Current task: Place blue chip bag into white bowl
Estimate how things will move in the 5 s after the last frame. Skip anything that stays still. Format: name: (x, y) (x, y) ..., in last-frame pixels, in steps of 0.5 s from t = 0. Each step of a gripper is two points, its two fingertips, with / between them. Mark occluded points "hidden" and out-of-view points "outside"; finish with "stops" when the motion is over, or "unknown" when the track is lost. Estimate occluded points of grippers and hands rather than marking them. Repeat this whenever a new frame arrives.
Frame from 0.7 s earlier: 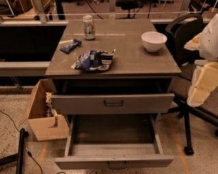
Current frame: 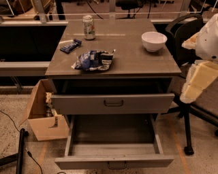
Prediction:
blue chip bag: (94, 61) (94, 61) (94, 61) (94, 61) (94, 61) (94, 61) (94, 61) (94, 60) (90, 61) (87, 60) (94, 49)
white robot gripper with yellow fingers: (185, 100)/(183, 45) (163, 91)/(170, 44) (142, 81)/(157, 42) (128, 77)/(146, 43) (115, 74)/(135, 44) (110, 74)/(131, 45) (103, 73)/(124, 46) (97, 73)/(114, 47) (93, 70)/(105, 51) (92, 67)/(98, 55) (99, 55)/(104, 47)

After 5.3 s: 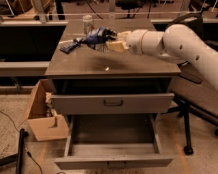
blue chip bag: (100, 39) (117, 23) (123, 17) (128, 15) (140, 12) (149, 15) (153, 20) (152, 24) (152, 27) (152, 28) (152, 30)
white robot gripper with yellow fingers: (107, 44)/(111, 37) (123, 28)/(127, 21) (129, 22)/(133, 16) (134, 20)/(137, 14) (145, 18)/(148, 12) (152, 21)/(156, 15) (156, 25)/(159, 19) (155, 29)/(158, 23) (154, 31)/(158, 25) (152, 32)/(171, 19) (150, 34)/(184, 14)

